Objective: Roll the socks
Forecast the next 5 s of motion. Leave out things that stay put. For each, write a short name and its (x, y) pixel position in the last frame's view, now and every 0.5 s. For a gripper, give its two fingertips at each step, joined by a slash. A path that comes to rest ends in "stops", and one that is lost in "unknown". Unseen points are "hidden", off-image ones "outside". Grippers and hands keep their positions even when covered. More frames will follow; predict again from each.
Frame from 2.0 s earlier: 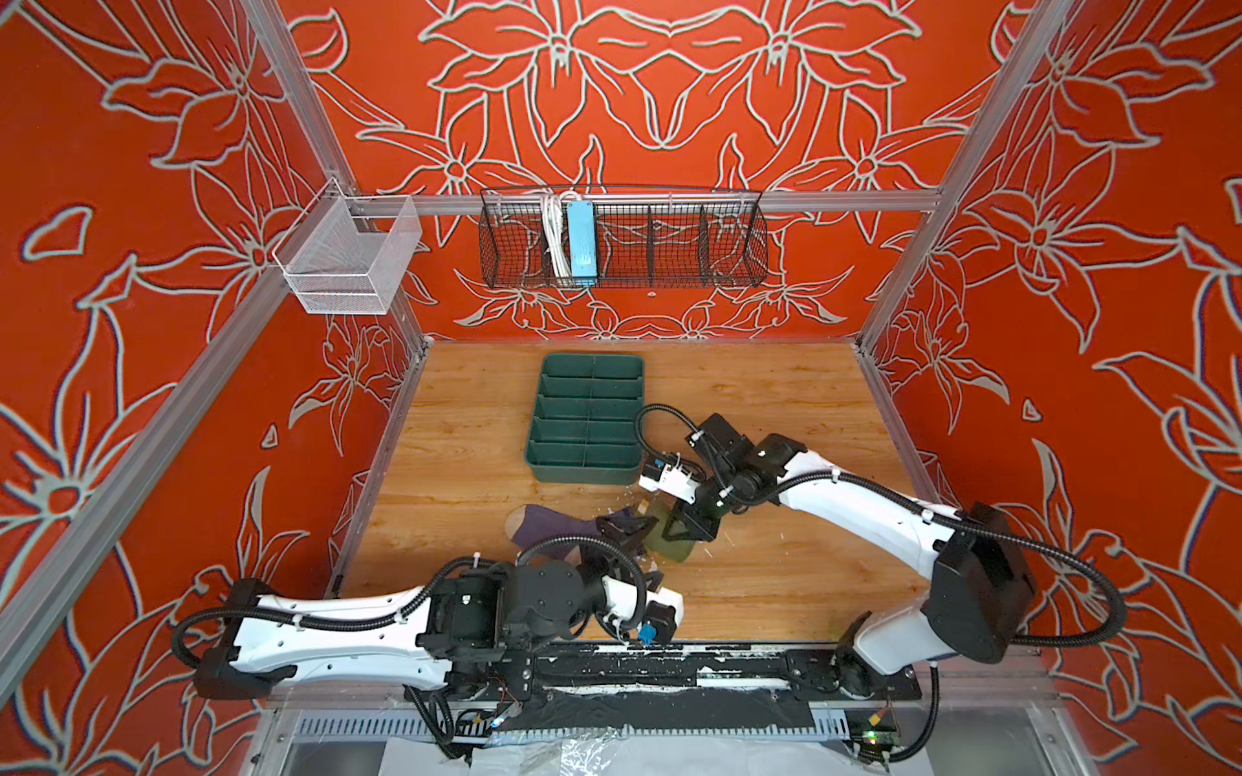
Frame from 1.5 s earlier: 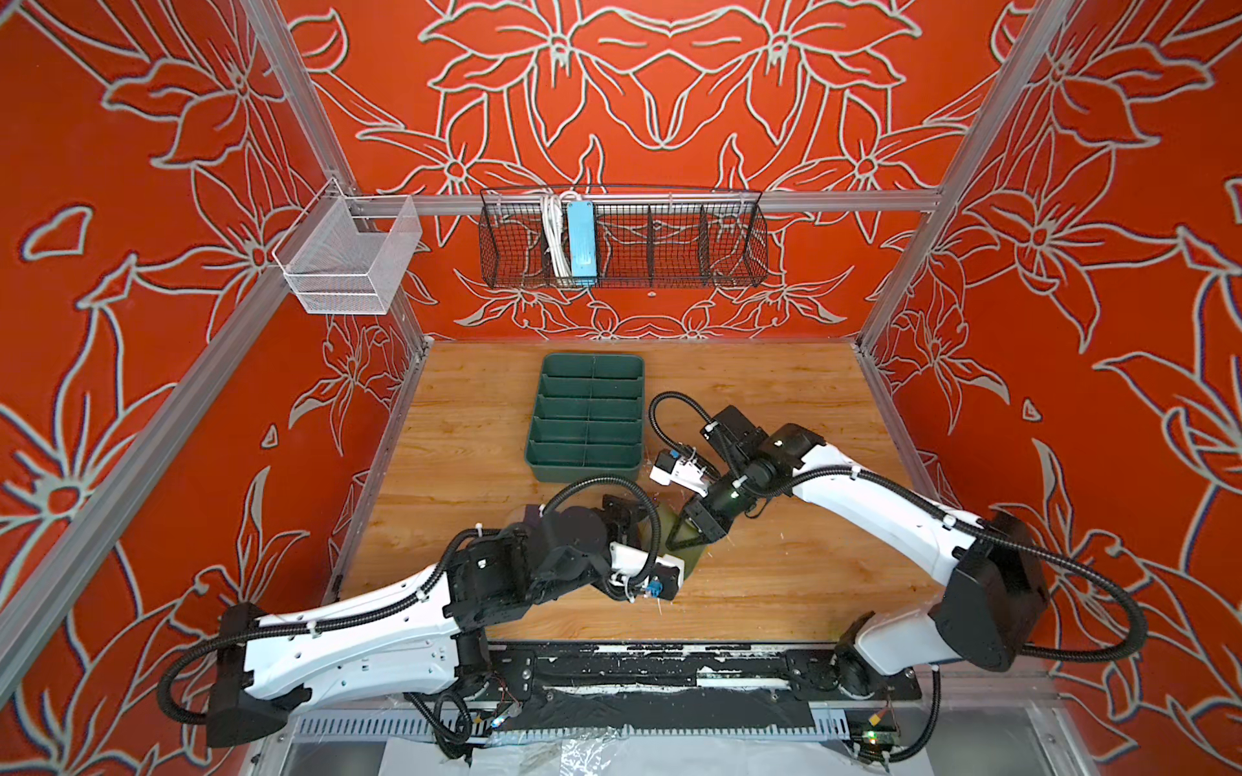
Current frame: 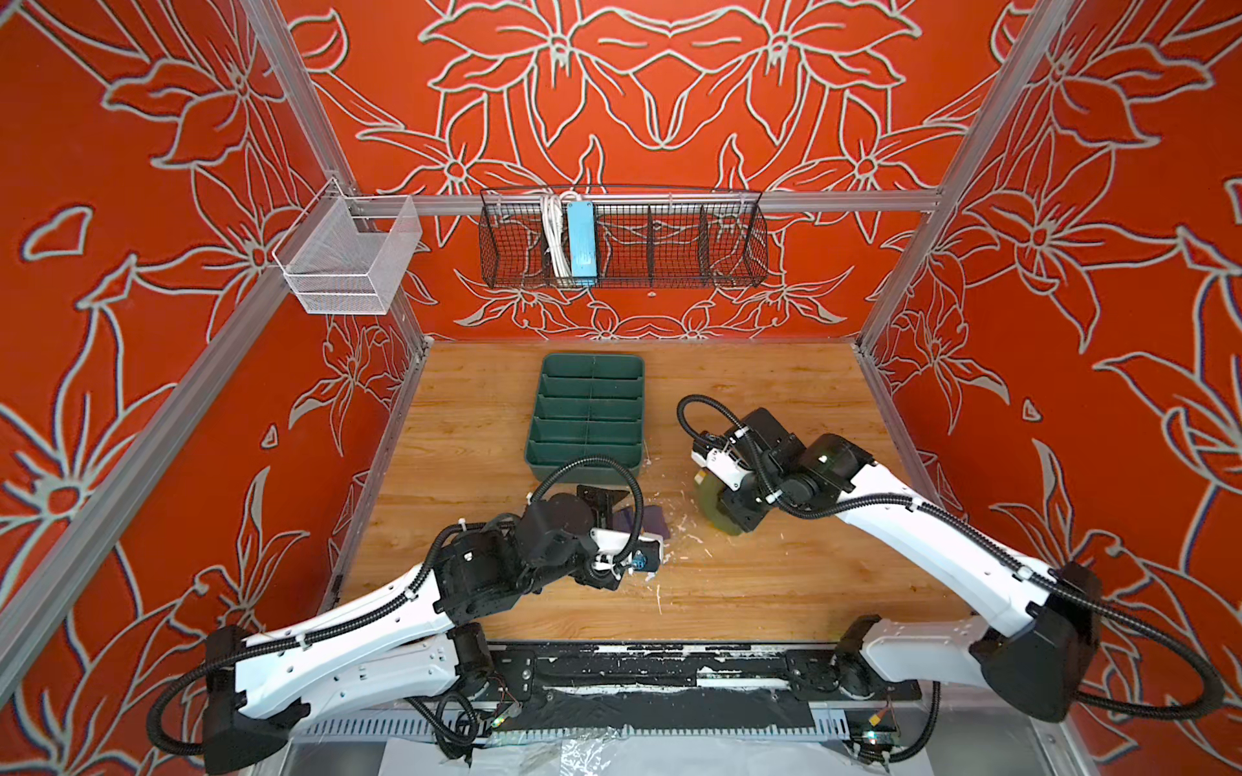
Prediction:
olive green sock: (718, 504) (706, 510) (694, 515) (686, 517) (684, 515) (686, 521) (690, 529) (694, 534) (699, 526) (701, 517) (700, 513)
left gripper: (629, 499)/(598, 487) (644, 524)/(619, 512) (660, 549)/(640, 538) (672, 559)/(657, 545) (680, 544)/(671, 526) (687, 537)/(679, 518) (695, 532)/(687, 514) (702, 526)/(694, 509) (708, 519)/(702, 504) (708, 517)/(709, 500) (701, 525)/(713, 504)
right gripper: (720, 510)/(737, 528) (706, 515)/(718, 534) (692, 519)/(699, 540) (685, 522)/(688, 544) (688, 524)/(690, 547) (690, 530)/(694, 553) (690, 539)/(698, 561) (692, 547)/(704, 569) (697, 557)/(719, 582) (729, 539)/(749, 568) (772, 495)/(783, 525)

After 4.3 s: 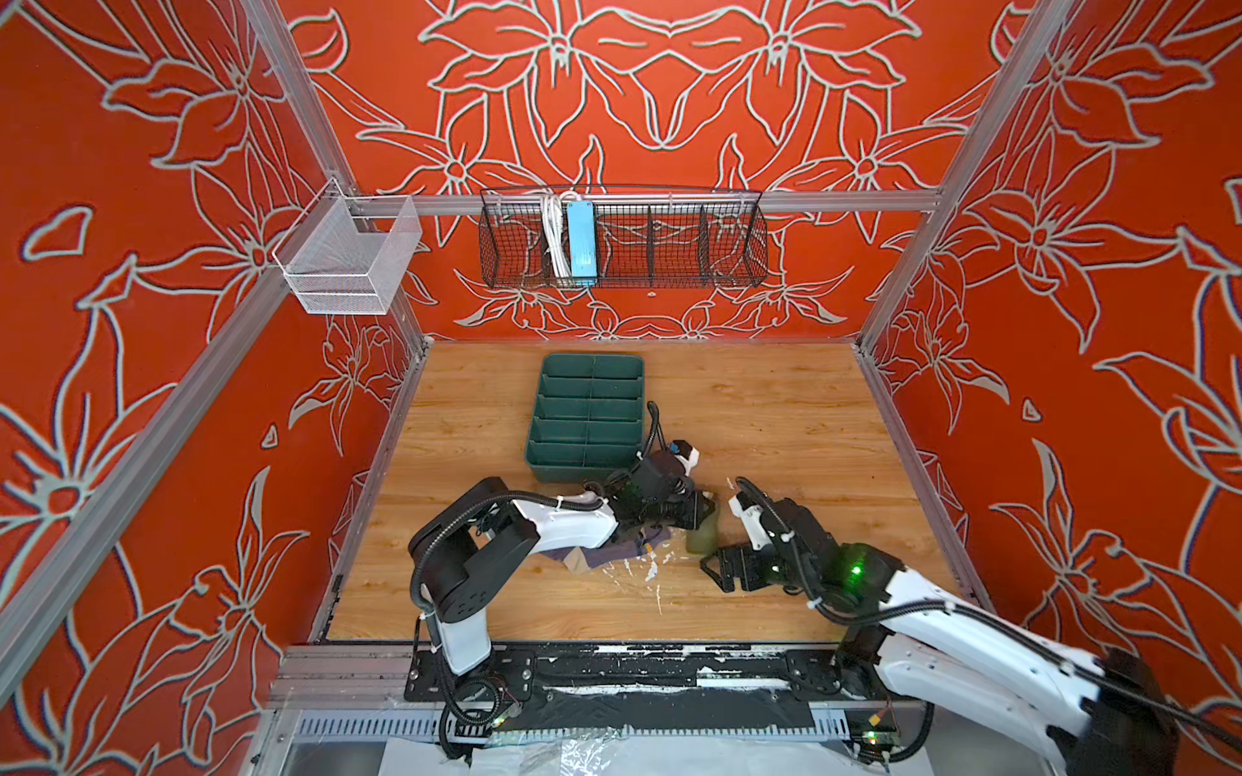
olive green sock: (702, 522) (699, 513) (698, 500) (673, 433) (609, 398) (567, 398) (569, 404) (571, 410) (572, 413) hidden hidden
left gripper: (712, 514)/(706, 501) (703, 521)/(713, 501) (698, 508)/(710, 490) (682, 422)/(680, 410) (612, 388)/(615, 376) (569, 400)/(572, 384) (572, 406)/(577, 392) (575, 412)/(581, 399) (578, 416)/(585, 405) (580, 417)/(588, 407) (586, 425)/(594, 415)
right gripper: (701, 563)/(728, 590) (762, 509)/(775, 540) (774, 482)/(788, 513) (740, 486)/(772, 523) (735, 490)/(769, 528) (732, 495)/(765, 530) (732, 498)/(765, 533) (733, 501)/(766, 537) (734, 505)/(767, 542) (736, 510)/(769, 547) (736, 514)/(770, 551)

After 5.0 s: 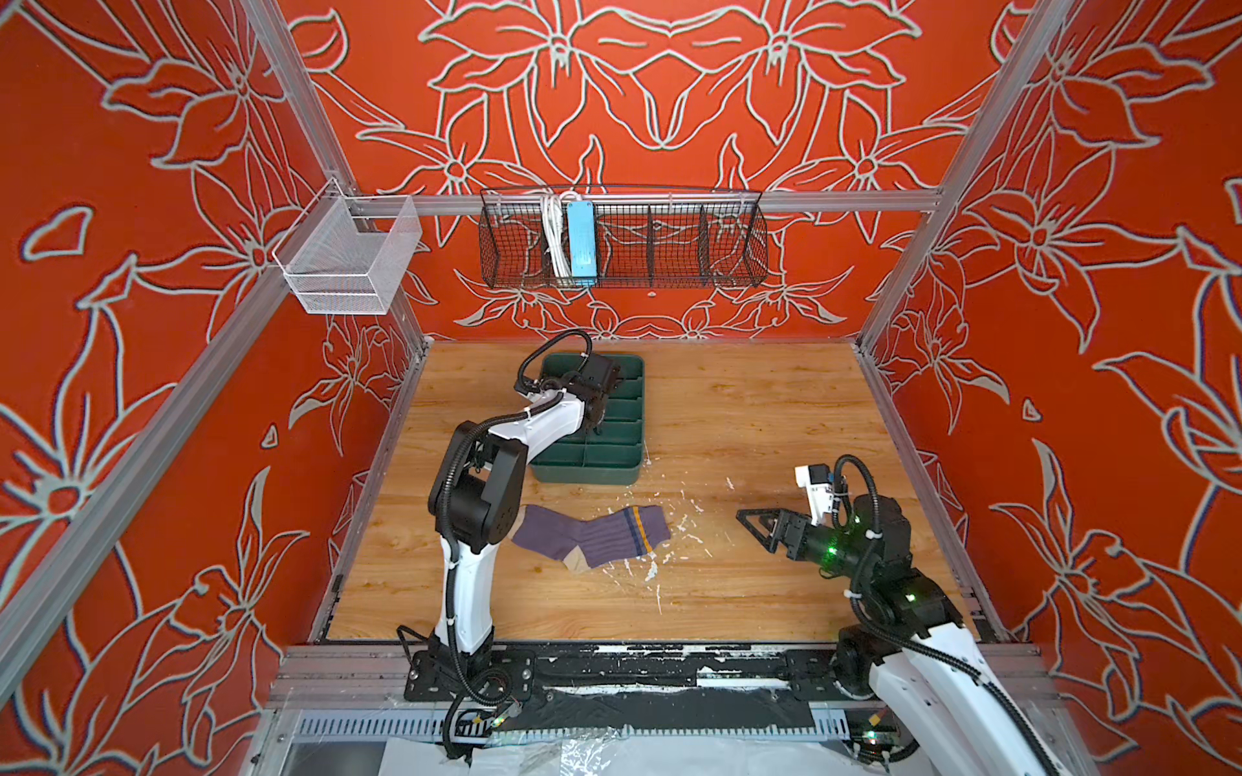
olive green sock: hidden hidden hidden hidden (576, 417) (576, 417) (576, 417) (583, 418) (600, 421) (626, 426) (691, 444)
green divided tray: (586, 417) (589, 422) (591, 426) (594, 426) (597, 425) (598, 425) (598, 425) (606, 426) (625, 427) (653, 433) (719, 455)
left gripper: (586, 425)/(594, 415) (583, 426)/(592, 415) (581, 427)/(590, 415) (590, 404)/(604, 383) (603, 374)/(621, 344) (583, 391)/(589, 363) (554, 409)/(545, 385) (560, 418)/(549, 393) (557, 421)/(549, 391) (557, 424)/(553, 392) (569, 429)/(573, 402)
right gripper: (736, 514)/(770, 551) (736, 516)/(770, 553) (737, 518)/(770, 554) (737, 511)/(769, 547) (737, 502)/(767, 537) (709, 450)/(730, 478) (659, 405)/(671, 425) (657, 407)/(665, 424) (675, 410)/(684, 425) (702, 419)/(712, 432) (767, 447)/(778, 457)

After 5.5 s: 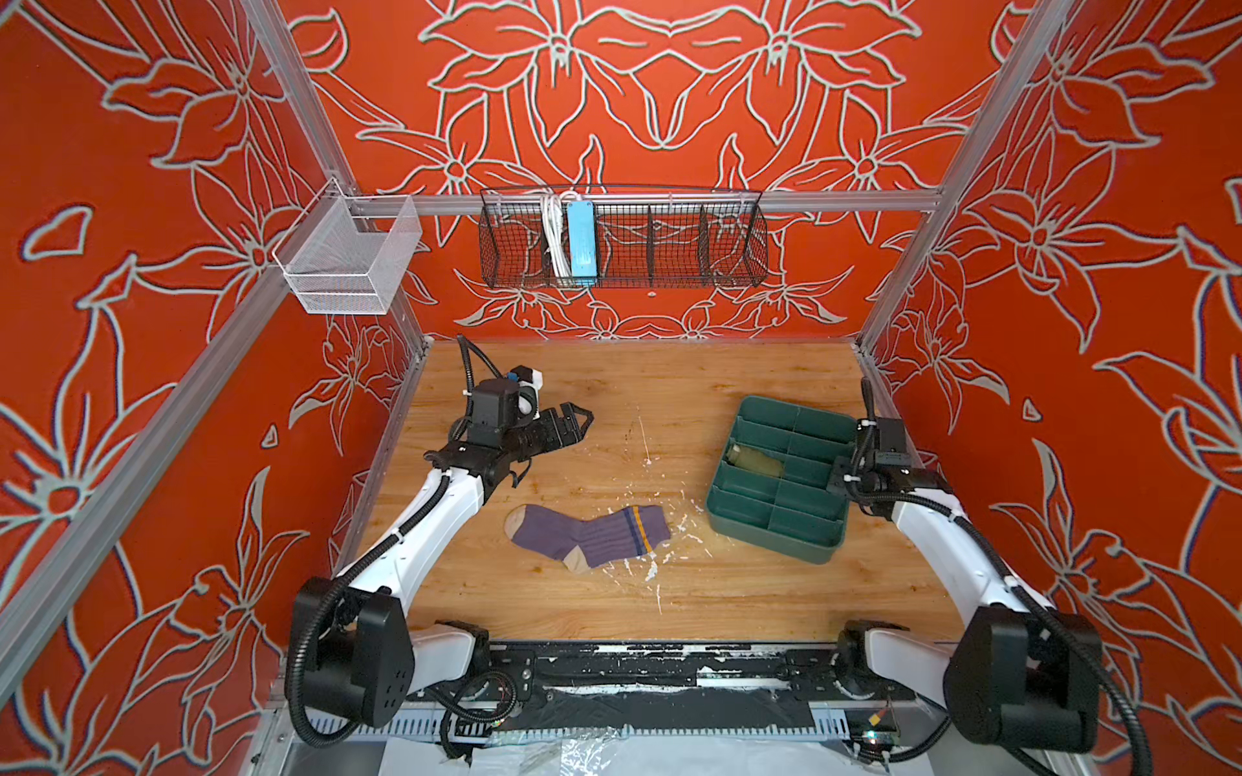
purple sock: (588, 533) (588, 533) (588, 535) (588, 537) (596, 525) (610, 508) (619, 504) (619, 504) (624, 500) (634, 489) (639, 483)
left gripper: (580, 435)/(592, 411) (577, 475)/(589, 455) (562, 506)/(577, 486) (545, 534)/(563, 513) (561, 509)/(579, 491) (600, 451)/(614, 436) (629, 437)/(638, 414) (610, 546)/(622, 522) (618, 538)/(636, 511) (628, 532)/(647, 507) (640, 547)/(640, 529)
right gripper: (833, 475)/(844, 483) (794, 445)/(802, 470) (726, 473)/(735, 499) (651, 516)/(662, 537) (615, 548)/(629, 567) (615, 557)/(634, 577) (636, 499)/(662, 526) (596, 449)/(616, 464) (591, 441)/(609, 452) (643, 405)/(666, 423) (714, 395)/(741, 421)

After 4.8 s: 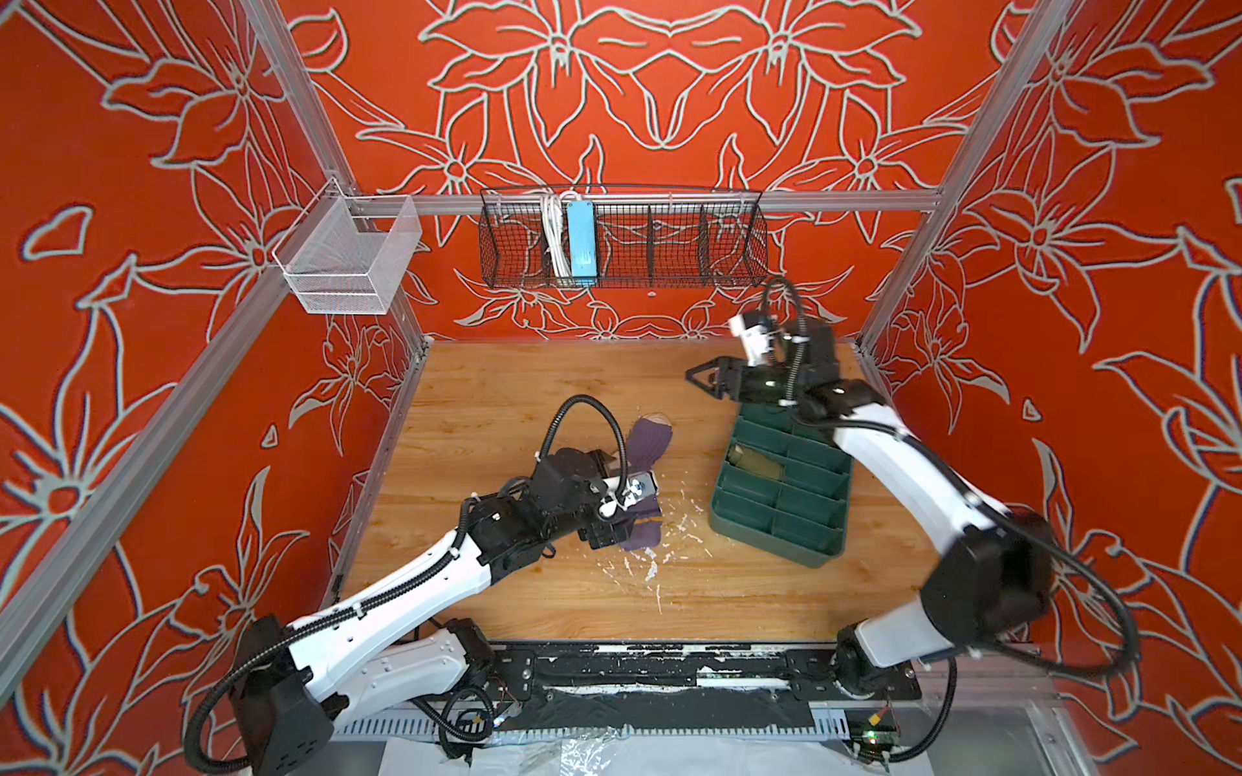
purple sock: (639, 483) (639, 483) (639, 483) (639, 483) (639, 479) (639, 473) (639, 473) (639, 474) (639, 476) (639, 493) (637, 509)
left gripper: (633, 535)/(642, 516) (649, 558)/(639, 541) (652, 554)/(642, 539) (651, 550)/(639, 536) (645, 544)/(635, 529) (639, 537)/(631, 520) (639, 537)/(631, 520) (638, 538)/(630, 521) (636, 540)/(628, 524) (633, 561)/(633, 541) (567, 522)/(577, 480)
right gripper: (685, 374)/(716, 396) (742, 419)/(767, 450) (742, 440)/(770, 469) (754, 460)/(780, 486) (741, 504)/(771, 532) (709, 554)/(744, 583) (668, 553)/(689, 572) (639, 532)/(652, 549) (639, 533)/(651, 549) (644, 541)/(654, 557) (640, 558)/(657, 568)

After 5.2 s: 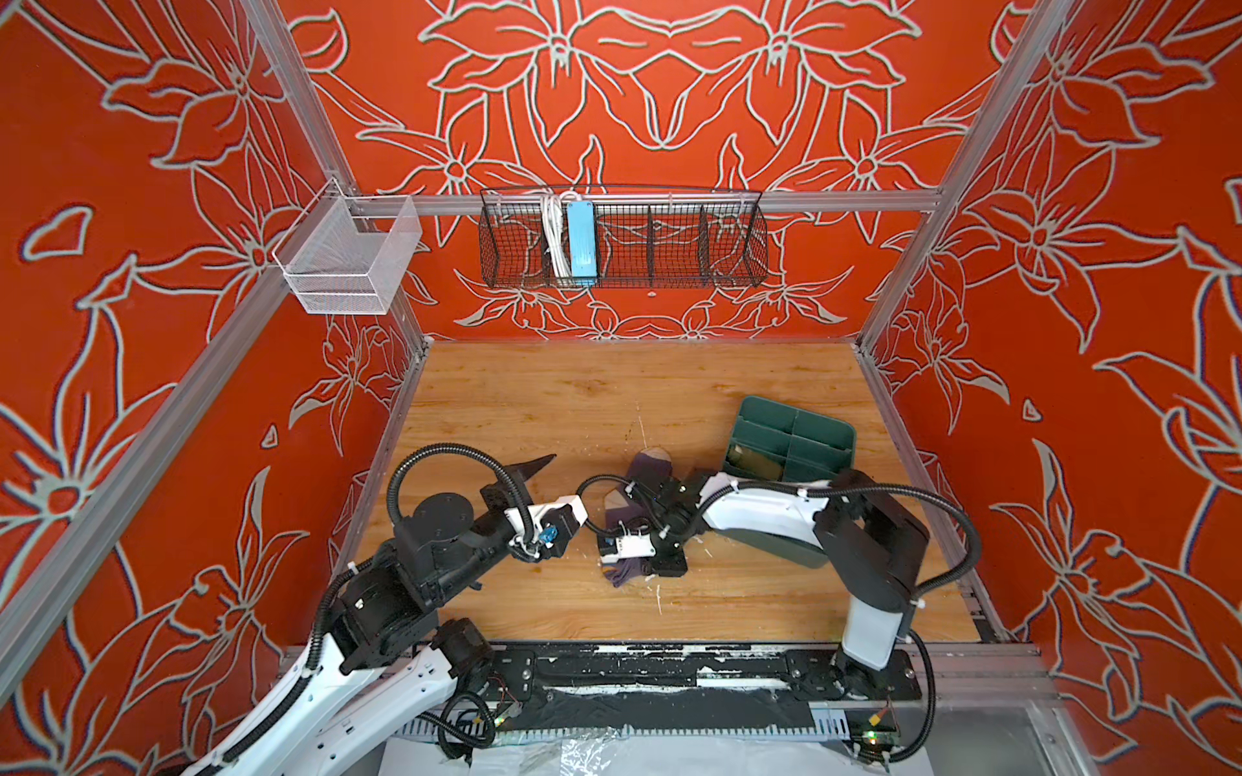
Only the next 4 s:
left gripper: (541, 506)/(555, 456) (580, 538)/(583, 504) (633, 568)/(614, 549) (649, 555)/(633, 541) (647, 552)/(632, 539) (642, 552)/(627, 538) (635, 554)/(625, 539) stops
right gripper: (639, 565)/(658, 572) (639, 558)/(654, 568) (642, 553)/(658, 564) (647, 550)/(665, 560) (651, 549)/(668, 558) (666, 528)/(685, 541) (723, 488)/(741, 508) (746, 492)/(761, 510) (671, 540)/(690, 554)

